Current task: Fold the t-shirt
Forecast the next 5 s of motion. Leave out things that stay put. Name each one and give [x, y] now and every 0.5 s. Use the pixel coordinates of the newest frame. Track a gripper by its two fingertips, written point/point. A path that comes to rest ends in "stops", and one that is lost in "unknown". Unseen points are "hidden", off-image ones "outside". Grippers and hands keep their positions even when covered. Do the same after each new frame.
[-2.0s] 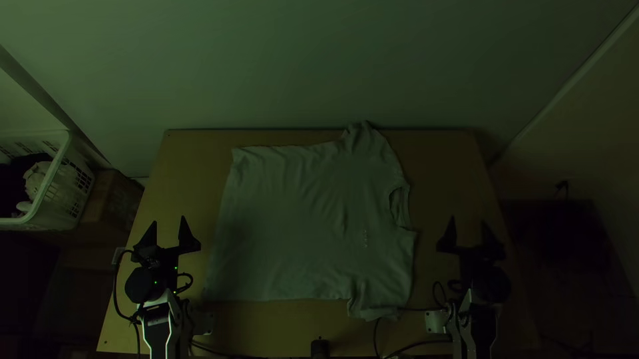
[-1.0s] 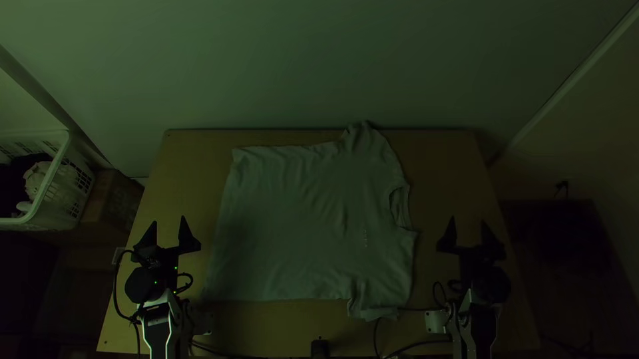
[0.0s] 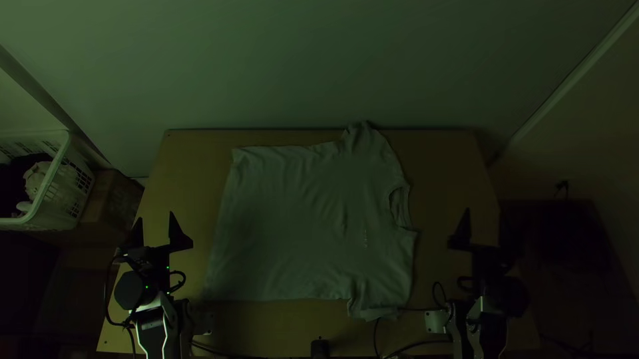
robot's left gripper: [140, 216]/[175, 210] [119, 195]/[159, 189] [102, 146]/[143, 140] [121, 109]/[159, 105] [157, 107]/[189, 105] [181, 121]/[209, 119] [203, 137]/[228, 136] [214, 145]/[238, 144] [221, 150]/[244, 150] stops
robot's right gripper: [466, 206]/[502, 211] [486, 175]/[526, 181] [494, 131]/[535, 136] [474, 99]/[513, 102] [437, 96]/[470, 96] [417, 96]/[446, 98] [406, 104]/[432, 107] [403, 107]/[429, 110] [402, 109]/[427, 113] [395, 126]/[418, 131] [384, 128]/[407, 133]

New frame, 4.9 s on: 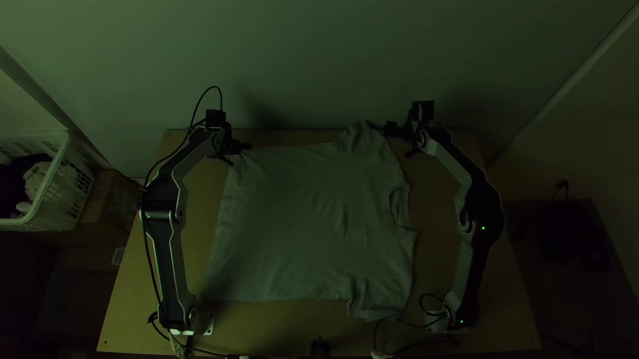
robot's left gripper: [223, 148]/[246, 148] [222, 147]/[245, 147] [219, 146]/[242, 145] [217, 144]/[240, 143] [215, 128]/[239, 125] [216, 138]/[240, 136] [216, 144]/[240, 142] [211, 157]/[236, 155] [210, 167]/[235, 165] [212, 175]/[236, 174] [212, 184]/[236, 182]
robot's right gripper: [386, 127]/[409, 132] [381, 137]/[402, 141] [371, 139]/[393, 142] [373, 137]/[394, 141] [383, 130]/[404, 135] [383, 128]/[406, 133] [381, 140]/[404, 144] [384, 155]/[409, 158] [387, 170]/[413, 172] [387, 189]/[412, 190] [394, 193]/[421, 195]

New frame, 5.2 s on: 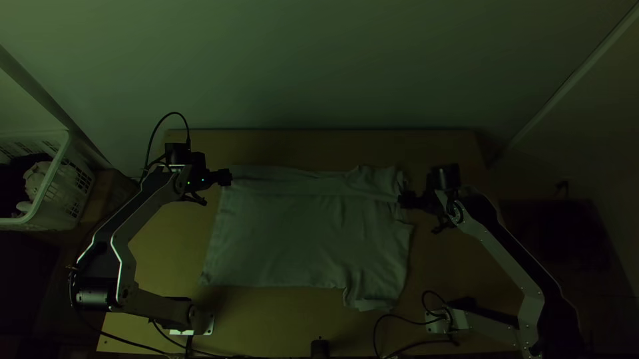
robot's left gripper: [208, 179]/[233, 176] [197, 193]/[224, 194] [193, 224]/[220, 228] [190, 239]/[216, 245] [187, 242]/[213, 249] [186, 254]/[210, 265] [186, 264]/[209, 276] [188, 269]/[210, 283] [191, 271]/[211, 288] [193, 262]/[214, 278] [191, 246]/[214, 260]
robot's right gripper: [400, 196]/[427, 199] [411, 220]/[439, 227] [395, 255]/[421, 263] [391, 273]/[418, 279] [384, 285]/[411, 289] [383, 290]/[411, 294] [382, 290]/[409, 293] [382, 290]/[409, 292] [381, 289]/[408, 291] [381, 277]/[408, 281] [390, 266]/[417, 271]

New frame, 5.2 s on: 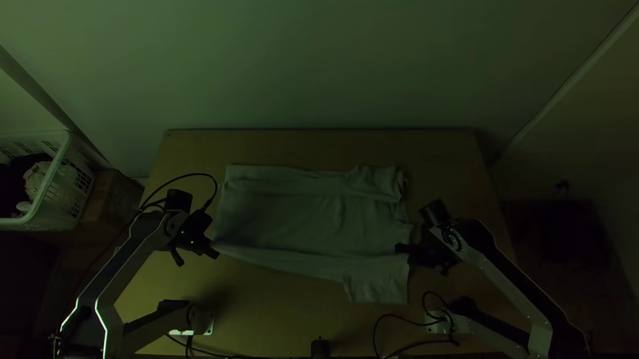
light grey t-shirt: [315, 225] [315, 213] [315, 203] [313, 198] [313, 194] [313, 193] [313, 193] [313, 193] [313, 193] [316, 193] [288, 192]
robot's left gripper: [194, 239]/[216, 253] [195, 214]/[219, 227] [199, 190]/[222, 202] [203, 176]/[226, 186] [206, 166]/[228, 176] [207, 166]/[229, 170] [203, 176]/[221, 171] [209, 186]/[223, 178] [230, 187]/[244, 181] [243, 186]/[259, 180] [226, 185]/[245, 179]
robot's right gripper: [393, 259]/[421, 264] [397, 238]/[425, 245] [393, 210]/[420, 217] [389, 187]/[414, 195] [388, 175]/[411, 182] [394, 166]/[418, 171] [413, 147]/[439, 155] [421, 142]/[449, 151] [425, 143]/[453, 153] [428, 147]/[456, 157] [427, 151]/[455, 161]

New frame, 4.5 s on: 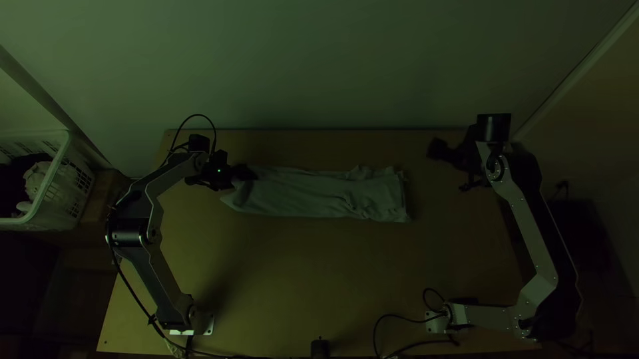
light grey t-shirt: [316, 193] [288, 192] [261, 190] [234, 188] [241, 184] [258, 185] [271, 187] [279, 189] stops
robot's left gripper: [243, 186]/[259, 180] [226, 185]/[245, 179] [177, 187]/[199, 180] [145, 170]/[172, 168] [170, 152]/[198, 158] [211, 144]/[239, 154] [249, 157]/[276, 168] [278, 173]/[304, 182] [302, 174]/[328, 181] [279, 149]/[307, 152] [213, 129]/[244, 128]
robot's right gripper: [428, 147]/[456, 157] [427, 151]/[455, 161] [429, 146]/[456, 157] [428, 142]/[455, 153] [434, 141]/[460, 153] [434, 149]/[459, 161] [435, 154]/[460, 166] [434, 159]/[459, 171] [429, 167]/[454, 178] [430, 160]/[456, 169] [448, 143]/[480, 146]

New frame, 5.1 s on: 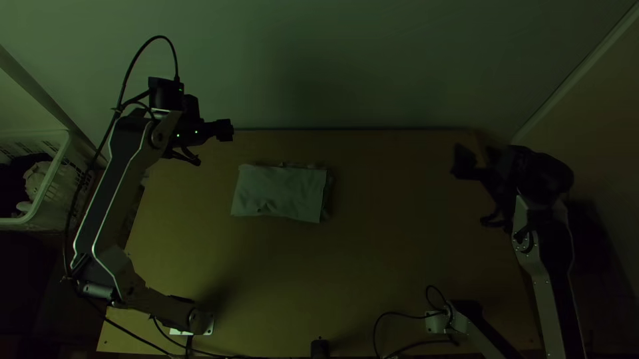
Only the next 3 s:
robot's left gripper: [201, 132]/[232, 130] [157, 163]/[190, 159] [136, 198]/[171, 192] [150, 216]/[183, 211] [159, 221]/[190, 216] [159, 221]/[190, 216] unknown
robot's right gripper: [455, 141]/[489, 144] [471, 160]/[509, 160] [471, 185]/[511, 184] [447, 207]/[482, 206] [447, 215]/[478, 218] [447, 215]/[479, 218] unknown

